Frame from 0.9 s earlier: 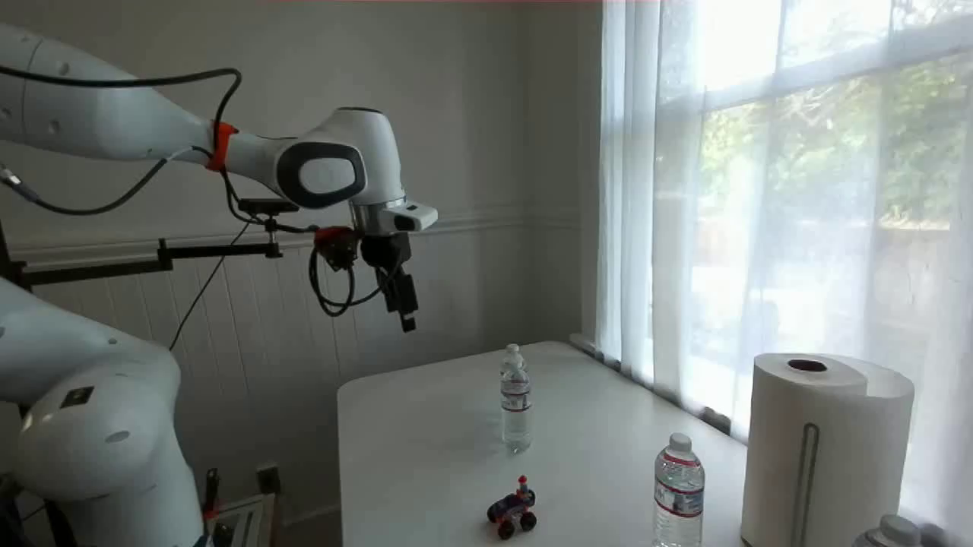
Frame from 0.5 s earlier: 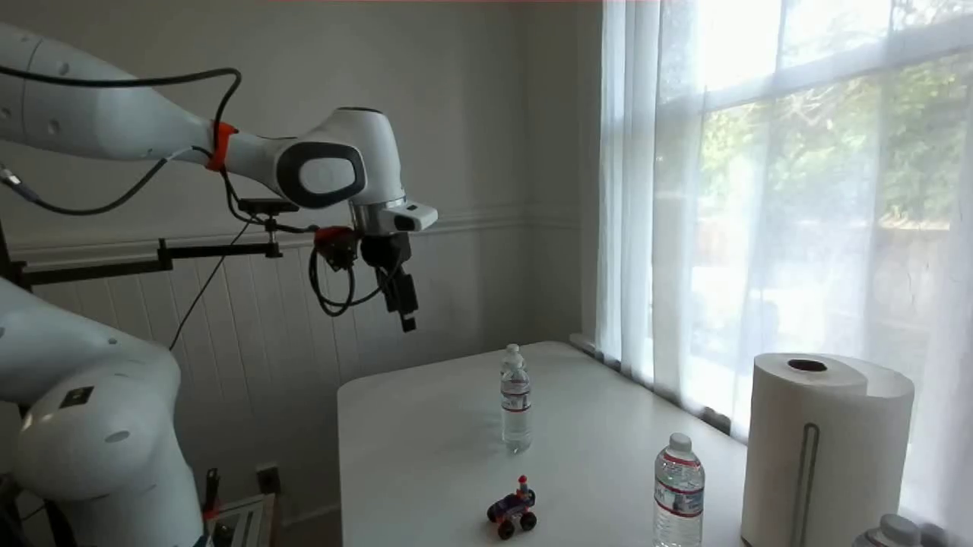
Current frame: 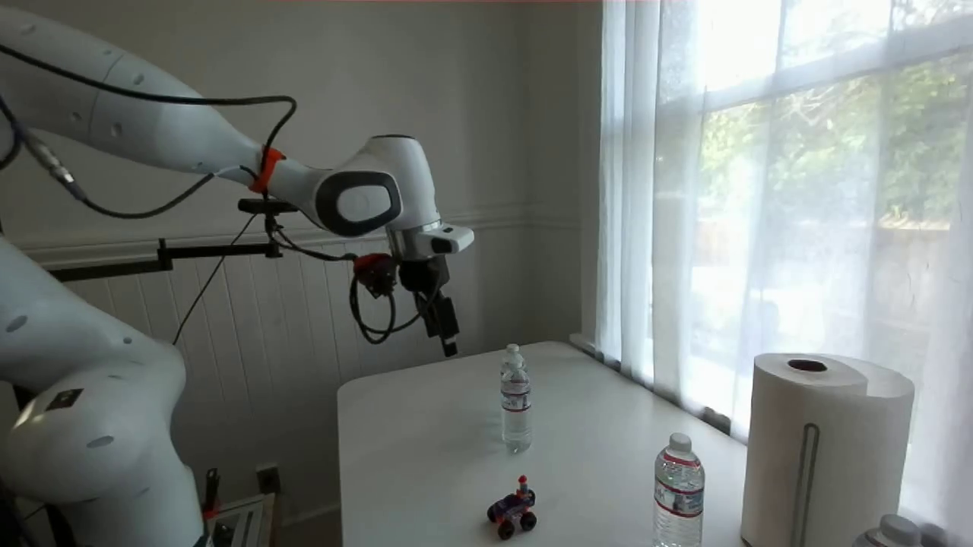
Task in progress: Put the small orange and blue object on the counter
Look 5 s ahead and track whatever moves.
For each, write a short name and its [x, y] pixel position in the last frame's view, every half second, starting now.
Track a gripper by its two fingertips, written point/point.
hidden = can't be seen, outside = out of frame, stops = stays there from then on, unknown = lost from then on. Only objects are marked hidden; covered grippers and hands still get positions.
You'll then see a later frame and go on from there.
small orange and blue figurine: [523, 486] [523, 486] [523, 486] [523, 486] [523, 486] [523, 486] [523, 486] [523, 486] [527, 484] [539, 485] [540, 513]
gripper: [451, 353]/[435, 335] [487, 401]/[468, 381] [507, 446]/[488, 419] [516, 468]/[495, 439] [524, 477]/[501, 450] [528, 490]/[504, 463] [524, 491]/[512, 477] [525, 487]/[518, 479] [526, 485]/[522, 481] [542, 479]/[538, 476] [542, 508]/[538, 504]

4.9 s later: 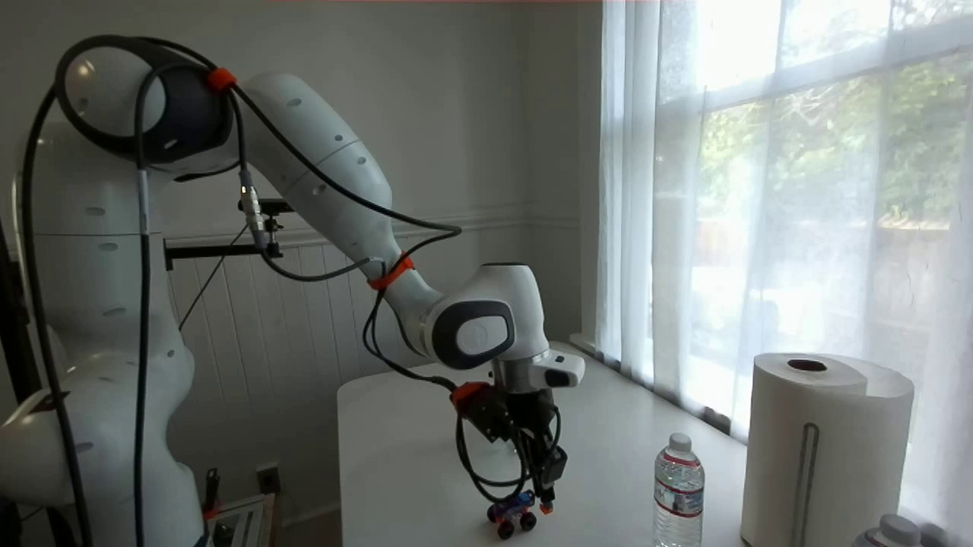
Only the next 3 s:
small orange and blue figurine: [546, 503] [524, 540] hidden hidden hidden hidden [523, 545]
gripper: [547, 498]/[543, 494] [525, 534]/[521, 529] outside/[518, 542] outside/[519, 543] outside/[518, 529] [553, 534]/[522, 499] [543, 499]/[513, 469]

